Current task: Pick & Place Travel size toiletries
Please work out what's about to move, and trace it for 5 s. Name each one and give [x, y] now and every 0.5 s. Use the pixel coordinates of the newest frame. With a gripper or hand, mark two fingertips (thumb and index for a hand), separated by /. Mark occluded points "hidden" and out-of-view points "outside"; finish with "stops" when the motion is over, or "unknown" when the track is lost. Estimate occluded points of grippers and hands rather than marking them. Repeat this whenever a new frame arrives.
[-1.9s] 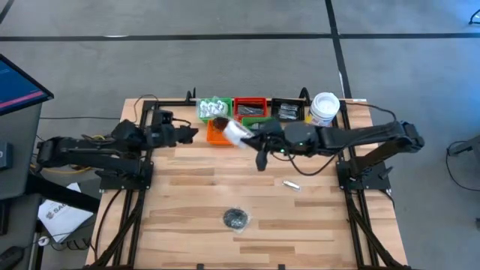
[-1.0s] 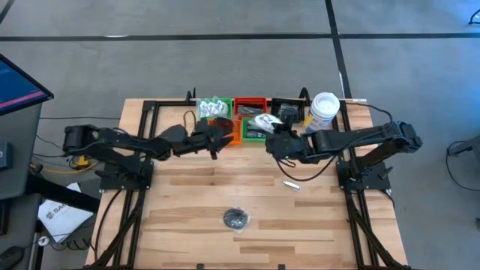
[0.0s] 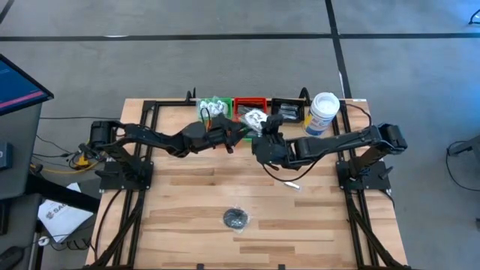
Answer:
clear packet of white toiletries: [254, 120] [255, 118] [256, 116] [255, 117] [254, 118] [247, 113] [237, 103] [225, 101] [214, 99] [214, 102] [215, 106]
robot's left gripper: [249, 131]/[249, 125] [249, 129]/[248, 122] [251, 114]/[249, 108] [252, 121]/[252, 116] [252, 119]/[252, 119] [250, 116]/[250, 116] [235, 102]/[235, 102] [218, 87]/[218, 87] [215, 97]/[215, 97] [221, 100]/[221, 100] [220, 104]/[220, 104]
robot's right gripper: [261, 122]/[262, 122] [262, 120]/[262, 119] [263, 119]/[263, 118] [262, 119]/[262, 119] [260, 122]/[261, 120] [266, 124]/[271, 113] [270, 129]/[277, 115] [265, 118]/[272, 108] [253, 115]/[261, 106] [253, 108]/[262, 99] [253, 108]/[261, 100]

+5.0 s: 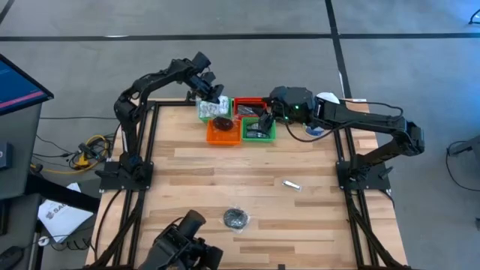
robot's left gripper: [220, 104]/[220, 104] [219, 110]/[219, 110] [220, 106]/[220, 106] [218, 107]/[219, 107] [212, 90]/[217, 91] [227, 100]/[227, 100] [227, 107]/[227, 107] [227, 92]/[227, 92] [232, 83]/[232, 83] [250, 106]/[251, 106] [258, 132]/[258, 132]
robot's right gripper: [253, 108]/[261, 100] [253, 108]/[261, 99] [253, 108]/[261, 99] [253, 108]/[261, 99] [253, 108]/[261, 99] [253, 108]/[262, 99] [254, 109]/[263, 100] [255, 109]/[263, 100] [261, 127]/[268, 117] [276, 158]/[282, 146] [291, 179]/[296, 166]

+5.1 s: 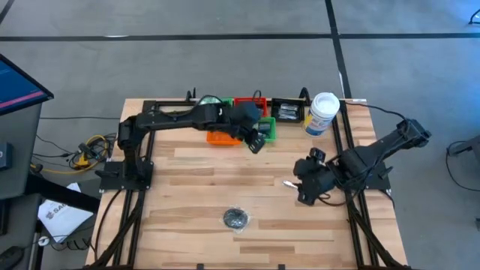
silver nail clipper: [292, 185] hidden hidden hidden hidden hidden hidden hidden hidden [242, 104] [241, 101]
robot's left gripper: [258, 135]/[258, 136] [257, 145]/[257, 145] [257, 133]/[257, 133] [261, 131]/[261, 131] [247, 127]/[247, 127] [248, 126]/[248, 126] [249, 126]/[249, 126] [246, 121]/[246, 121] [228, 91]/[228, 91] stops
robot's right gripper: [293, 182]/[298, 168] [302, 207]/[302, 194] [289, 188]/[291, 175] [283, 188]/[286, 177] [286, 189]/[290, 178] [287, 194]/[291, 183] [287, 189]/[288, 187] [269, 175]/[270, 173] [251, 138]/[252, 137] [245, 106]/[246, 104] [243, 102]/[244, 100]

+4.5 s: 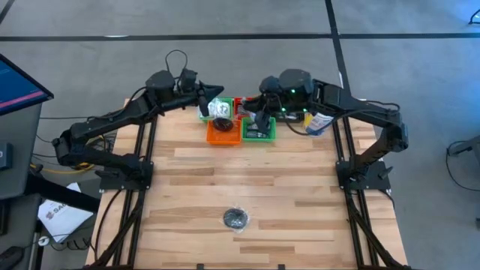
silver nail clipper: [242, 104] [241, 101] [238, 103] [237, 101] [237, 98] [236, 96] [233, 96] [232, 95] stops
robot's left gripper: [224, 88]/[224, 88] [225, 91]/[225, 91] [226, 100]/[225, 103] [230, 92]/[225, 101] [239, 99]/[234, 110] [242, 99]/[236, 108] [241, 97]/[236, 106] [240, 100]/[238, 104] stops
robot's right gripper: [245, 106]/[246, 104] [243, 102]/[244, 100] [239, 104]/[239, 102] [238, 104]/[239, 102] [237, 101]/[238, 99] [236, 97]/[237, 95] [230, 99]/[231, 97] [231, 96]/[231, 94] [231, 96]/[232, 93] [236, 89]/[239, 83] [241, 93]/[244, 85]

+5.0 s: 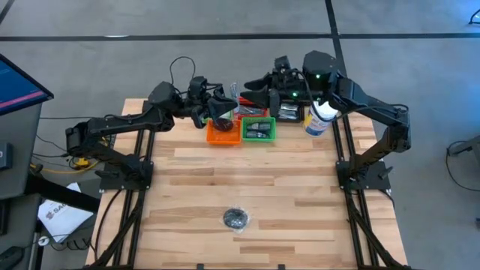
silver nail clipper: [235, 93] [236, 94] [238, 97] [239, 96] [247, 95] [255, 95] [270, 95] [280, 103] [286, 108] stops
hand on the right: outside outside outside outside outside outside outside [315, 267]/[321, 261] [326, 257]/[333, 247] [326, 256]/[335, 242] [326, 255]/[338, 238]
robot's left gripper: [238, 102]/[238, 103] [239, 106]/[239, 107] [241, 107]/[241, 108] [241, 106]/[241, 107] [241, 107]/[241, 107] [240, 98]/[236, 103] [239, 100]/[235, 106] [238, 92]/[237, 96] stops
robot's right gripper: [241, 93]/[244, 85] [238, 105]/[241, 96] [235, 107]/[239, 98] [233, 104]/[236, 98] [234, 100]/[234, 98] [240, 98]/[241, 97] [268, 97]/[270, 95] [277, 97]/[278, 95] [291, 106]/[291, 104] [290, 112]/[290, 110] [290, 111]/[291, 105]

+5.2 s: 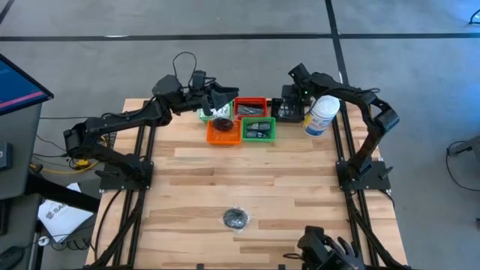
hand on the right: [326, 255]/[338, 238] [319, 264]/[330, 254] outside outside outside outside outside outside outside outside outside
robot's left gripper: [239, 89]/[238, 94] [240, 92]/[239, 97] [246, 126]/[244, 130] [241, 173]/[239, 178] [228, 194]/[228, 199] [221, 191]/[223, 196] [222, 200]/[226, 204] [232, 207]/[234, 211] [233, 207]/[235, 212] [227, 219]/[228, 223] [219, 209]/[223, 214]
robot's right gripper: [289, 107]/[290, 99] [284, 96]/[287, 85] [270, 114]/[274, 103] [262, 146]/[265, 137] [258, 181]/[261, 170] [257, 214]/[260, 203] [257, 228]/[260, 216] [257, 229]/[260, 218] [257, 228]/[260, 217] [253, 218]/[256, 210] [255, 220]/[257, 214]

